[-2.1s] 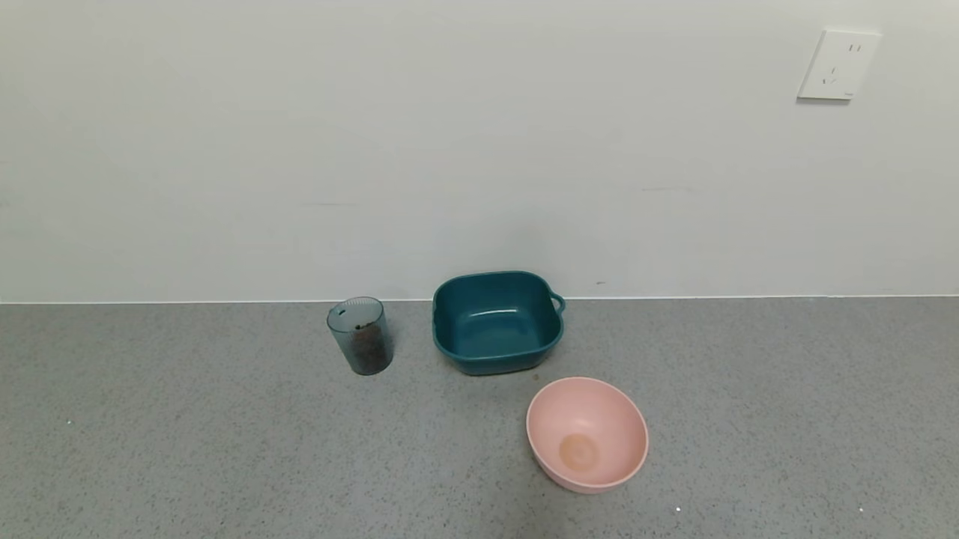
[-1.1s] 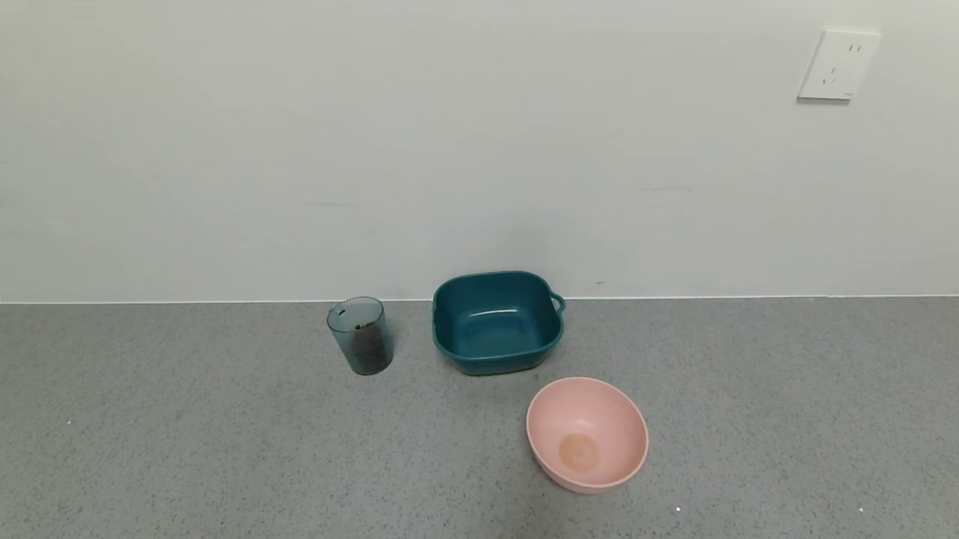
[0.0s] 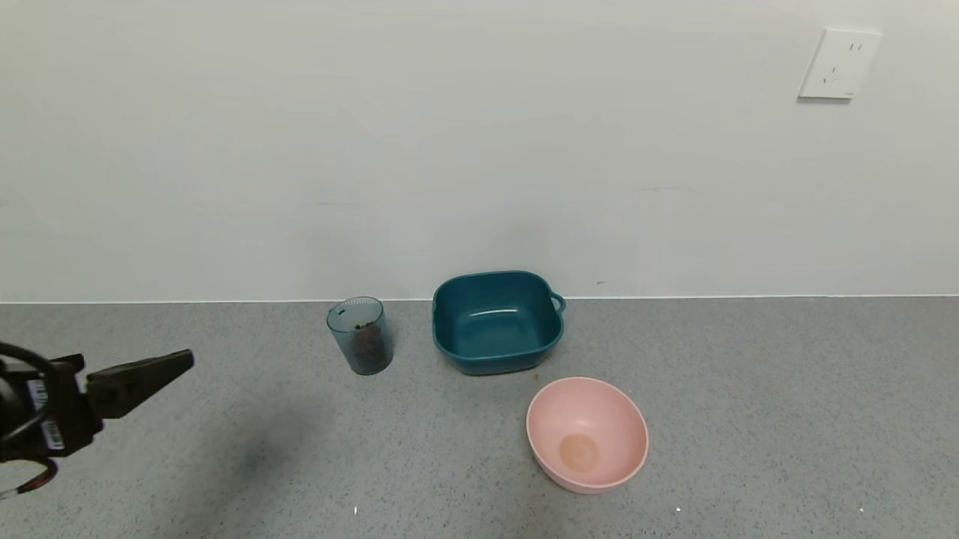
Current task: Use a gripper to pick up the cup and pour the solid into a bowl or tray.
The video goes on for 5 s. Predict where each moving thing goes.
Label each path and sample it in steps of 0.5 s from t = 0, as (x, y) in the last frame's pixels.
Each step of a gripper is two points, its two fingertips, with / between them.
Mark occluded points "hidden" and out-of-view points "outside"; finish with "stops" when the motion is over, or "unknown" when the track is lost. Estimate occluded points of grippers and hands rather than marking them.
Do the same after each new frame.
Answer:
translucent blue cup: (361, 335) (361, 335) (361, 335) (361, 335) (361, 335) (361, 335) (361, 335) (361, 335) (358, 335) (357, 332) (353, 315)
robot's left gripper: (83, 359)/(191, 352) (238, 368)/(317, 367) (301, 371)/(369, 366) (325, 360)/(388, 347) (326, 358)/(388, 344) (323, 346)/(385, 335) (322, 344)/(384, 335) (325, 342)/(385, 331) (332, 341)/(378, 333) (331, 339)/(376, 331) (324, 321)/(373, 316)

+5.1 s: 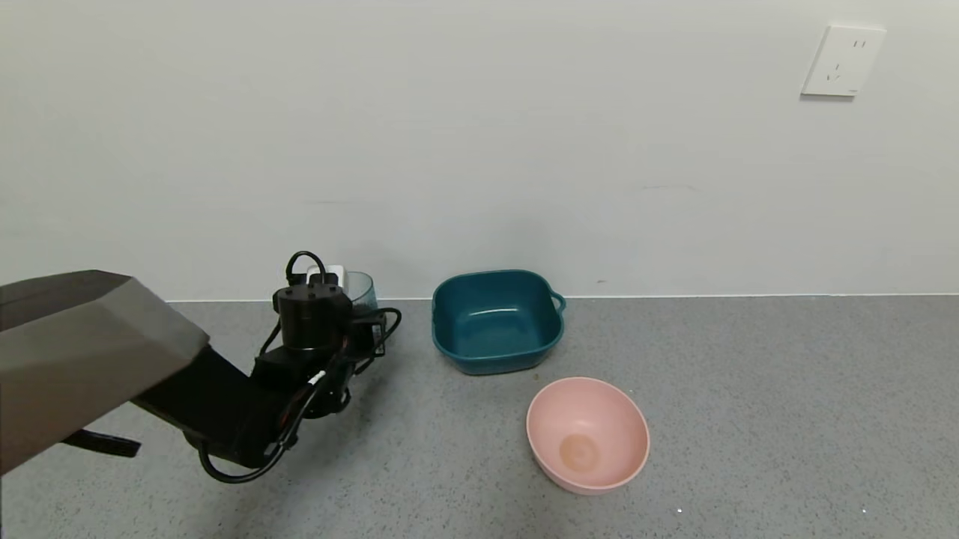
translucent blue cup: (352, 313) (369, 293) (399, 292) (417, 284) (424, 279) (421, 277) (419, 279) (417, 283) (420, 288) (425, 291) (428, 291)
robot's left gripper: (325, 318)/(374, 315) (338, 292)/(389, 302) (368, 284)/(418, 309) (384, 265)/(427, 299) (386, 261)/(421, 299) (383, 261)/(411, 302) (387, 265)/(408, 308) (397, 267)/(412, 310) (403, 269)/(412, 313) (410, 272)/(414, 317) (413, 269)/(413, 315)

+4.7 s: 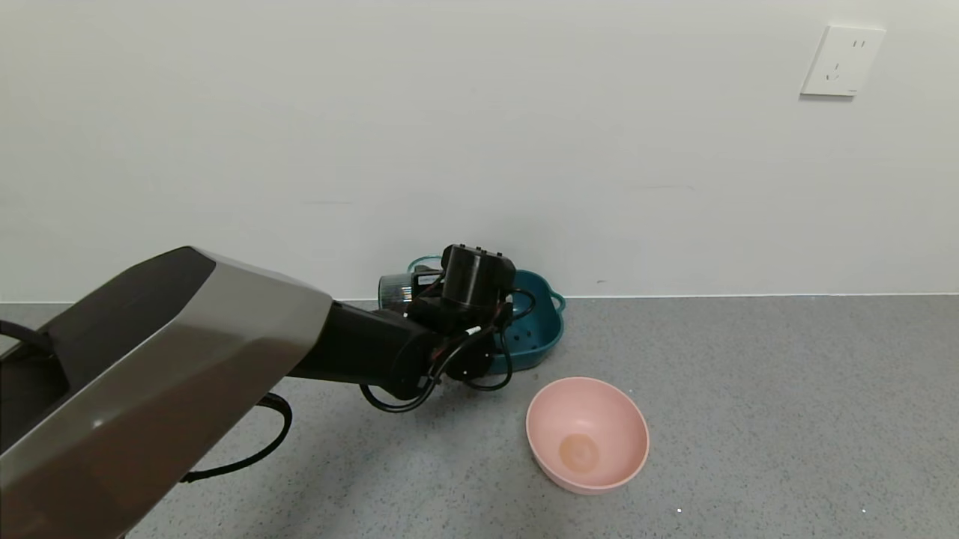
translucent blue cup: (429, 292) (427, 290) (429, 289) (426, 289) (426, 289) (425, 288) (428, 289) (428, 291) (429, 292) (419, 291) (408, 290)

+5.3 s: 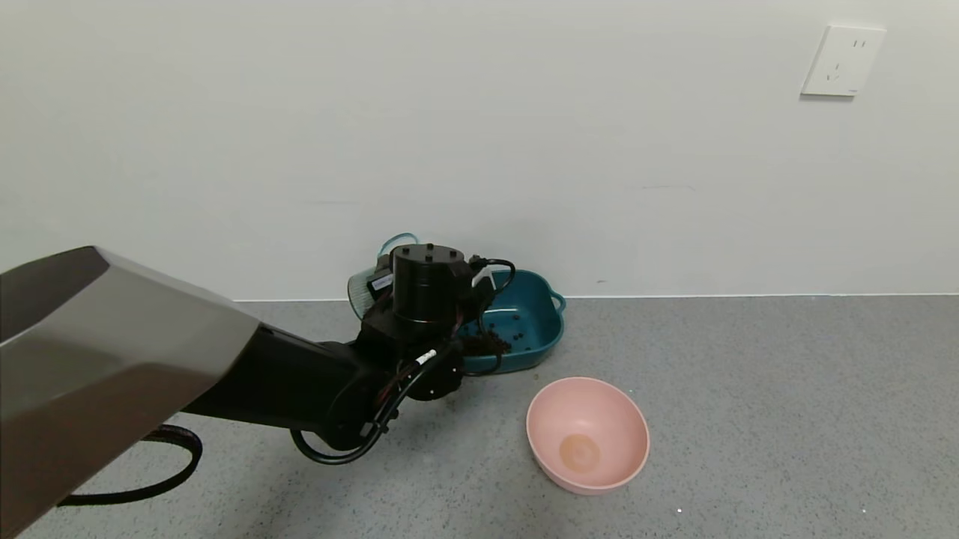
translucent blue cup: (402, 289) (397, 287) (388, 284) (356, 282) (339, 291) (349, 314) (356, 333) (358, 341) stops
robot's left gripper: (380, 263)/(403, 306) (380, 277)/(420, 308) (363, 275)/(413, 294) (325, 282)/(377, 290) (311, 291)/(361, 292) (329, 320)/(374, 320) (337, 337)/(380, 339) (335, 344)/(384, 346) (328, 349)/(383, 352) (303, 340)/(367, 345) (227, 323)/(310, 331)

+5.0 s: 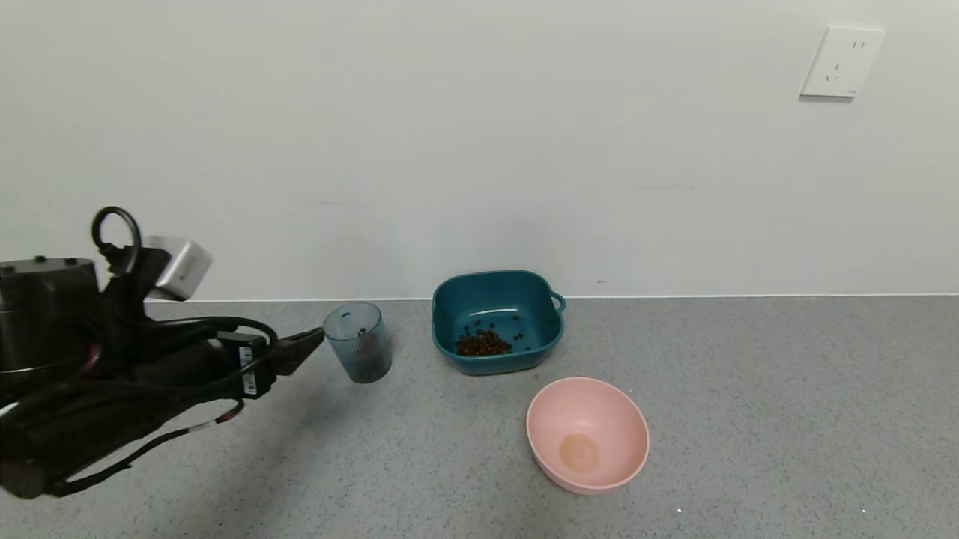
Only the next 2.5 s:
robot's left gripper: (227, 323)/(310, 331) (60, 376)/(173, 393) outside outside outside outside

